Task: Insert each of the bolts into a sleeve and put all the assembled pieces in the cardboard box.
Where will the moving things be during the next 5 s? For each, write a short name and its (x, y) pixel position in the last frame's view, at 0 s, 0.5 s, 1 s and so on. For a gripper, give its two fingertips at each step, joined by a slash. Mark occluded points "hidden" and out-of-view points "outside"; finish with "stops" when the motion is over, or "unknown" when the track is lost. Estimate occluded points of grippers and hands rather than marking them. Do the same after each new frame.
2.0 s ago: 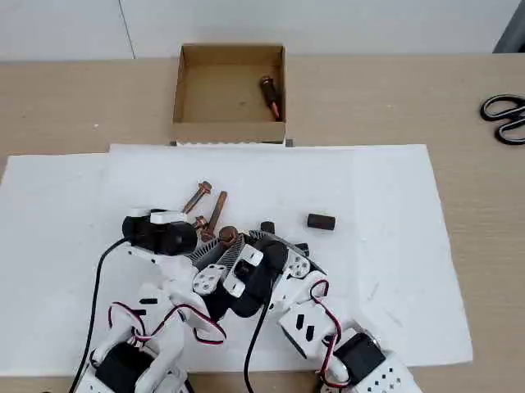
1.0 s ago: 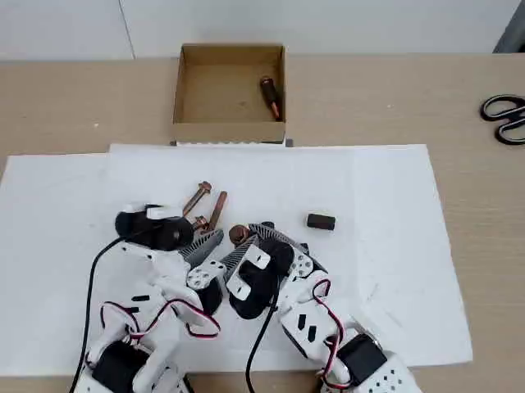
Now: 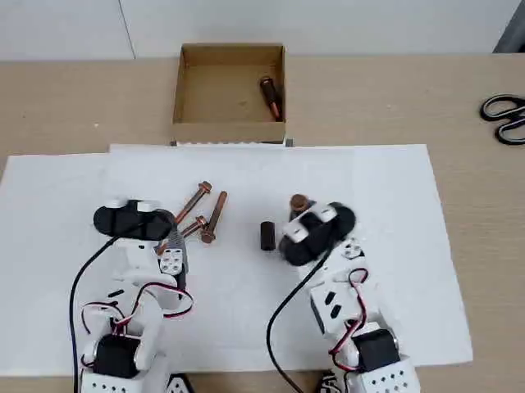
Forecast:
copper bolt: (300, 213) hidden hidden hidden hidden hidden hidden (258, 98) stops
black sleeve: (300, 214) hidden hidden hidden hidden hidden hidden (259, 102) stops
left gripper: (163, 212)/(171, 214) (173, 223)/(182, 225) (175, 225)/(184, 227) (175, 225)/(184, 227) (175, 225)/(184, 227) (169, 225)/(178, 226) (163, 224)/(172, 226) stops
right gripper: (291, 214)/(312, 203) (284, 156)/(303, 147) (262, 93)/(278, 87) (245, 92)/(261, 87) (248, 103)/(266, 98) (255, 123)/(273, 113) (283, 177)/(296, 160) (314, 222)/(322, 201) (324, 231)/(329, 209) (321, 232)/(325, 211) (320, 228)/(325, 210)

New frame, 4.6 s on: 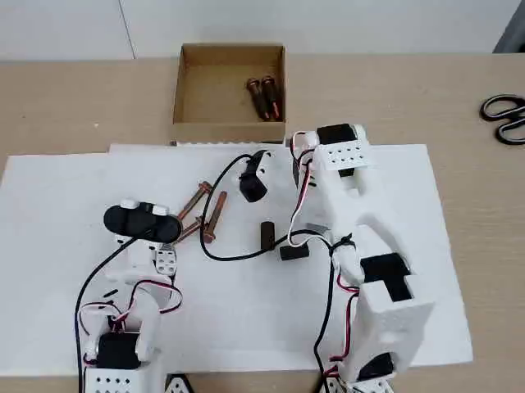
black sleeve: hidden hidden (322, 214) (343, 224) (371, 258) (381, 279) stops
left gripper: (162, 224)/(171, 226) (162, 224)/(171, 226) (162, 224)/(171, 226) (162, 228)/(171, 229) (162, 231)/(171, 233) (163, 217)/(173, 223) (171, 202)/(186, 210) (184, 192)/(205, 201) stops
right gripper: (321, 233)/(325, 211) (320, 228)/(325, 210) (319, 223)/(324, 208) (338, 230)/(345, 216) (365, 265)/(374, 250) (375, 285)/(384, 271) stops

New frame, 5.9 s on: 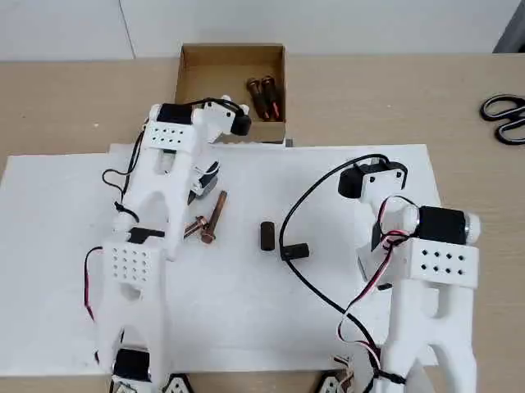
copper bolt: hidden hidden (173, 211) (182, 205) (202, 212) (219, 222) (222, 223) (226, 227) (226, 233) (231, 241) (231, 240)
black sleeve: (381, 280) (373, 257) (368, 244) hidden hidden hidden hidden hidden hidden hidden hidden
left gripper: (182, 198)/(192, 203) (172, 198)/(184, 204) (166, 196)/(180, 199) (165, 189)/(180, 185) (180, 196)/(199, 190) (198, 207)/(220, 202) (204, 210)/(225, 205) (208, 214)/(229, 209) (212, 222)/(232, 218) (217, 232)/(238, 229) (218, 233)/(240, 231)
right gripper: (376, 286)/(384, 272) (365, 263)/(380, 252) (338, 248)/(358, 239) (288, 246)/(307, 235) (259, 251)/(276, 238) (246, 257)/(263, 243) (239, 258)/(255, 243) (239, 258)/(255, 243) (232, 255)/(249, 239) stops

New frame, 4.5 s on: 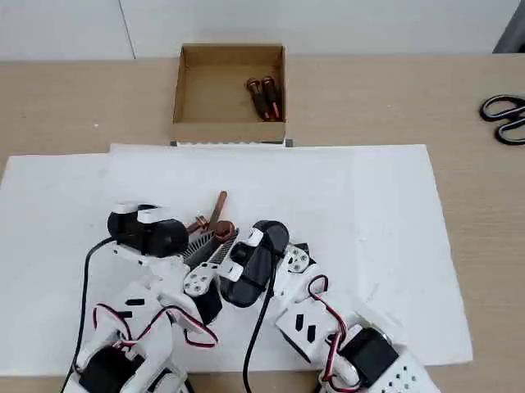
copper bolt: (231, 241) (231, 240) (238, 242) (250, 236) hidden hidden hidden hidden hidden (251, 106) hidden
left gripper: (217, 232)/(238, 229) (218, 233)/(240, 231) (201, 216)/(239, 230) (183, 209)/(207, 214) (151, 204)/(160, 205) (139, 204)/(148, 206) stops
right gripper: (230, 253)/(245, 237) (231, 252)/(247, 236) (234, 252)/(249, 235) (243, 245)/(259, 230) (273, 207)/(292, 196) (270, 123)/(288, 116) (251, 96)/(267, 88) (242, 111)/(258, 102) (240, 114)/(259, 102) (258, 142)/(276, 130) (257, 197)/(279, 189)

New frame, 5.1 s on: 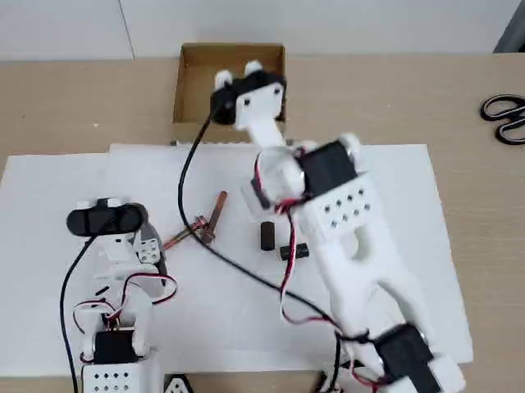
black sleeve: (267, 236) (267, 236) (267, 236) (267, 236) (267, 236) (268, 236) (259, 222) hidden hidden hidden hidden
left gripper: (135, 205)/(144, 207) (131, 204)/(140, 206) (131, 204)/(140, 206) (131, 204)/(140, 206) (131, 204)/(140, 206) (131, 204)/(140, 206) (131, 204)/(140, 206) (135, 206)/(144, 209) (133, 209)/(144, 212) (127, 210)/(139, 214) (132, 213)/(144, 219)
right gripper: (257, 208)/(280, 201) (253, 234)/(277, 231) (253, 236)/(278, 233) (255, 236)/(278, 234) (257, 239)/(279, 237) (259, 240)/(277, 237) (251, 225)/(267, 221) (263, 200)/(281, 198) (299, 209)/(317, 210) (338, 239)/(356, 244) (363, 257)/(381, 265)

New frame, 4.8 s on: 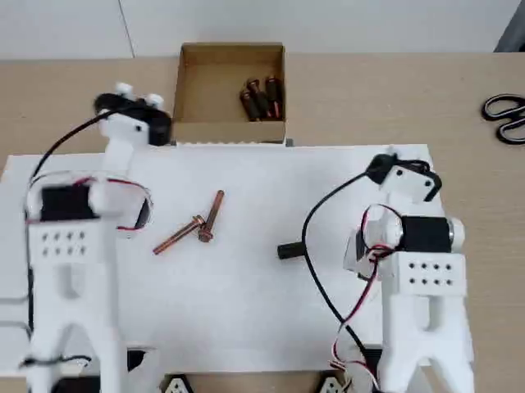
copper bolt: (179, 234) (179, 234) (179, 234) hidden hidden hidden hidden (157, 205) (176, 206) (190, 219) (198, 226)
black sleeve: hidden hidden hidden hidden hidden hidden hidden (367, 250) hidden hidden (254, 269)
left gripper: (124, 210)/(136, 215) (143, 217)/(157, 225) (163, 224)/(177, 234) (172, 228)/(184, 239) (174, 230)/(183, 239) (167, 213)/(178, 221) (160, 195)/(172, 202) (154, 187)/(169, 192) (162, 183)/(183, 179) (167, 204)/(187, 196) (173, 213)/(193, 206)
right gripper: (362, 257)/(380, 264) (365, 257)/(383, 265) (369, 257)/(387, 266) (370, 257)/(388, 266) (370, 257)/(388, 266) (365, 254)/(385, 258) (361, 251)/(383, 251) (354, 252)/(378, 248) (320, 255)/(340, 246) (278, 269)/(296, 255) (253, 275)/(269, 261)

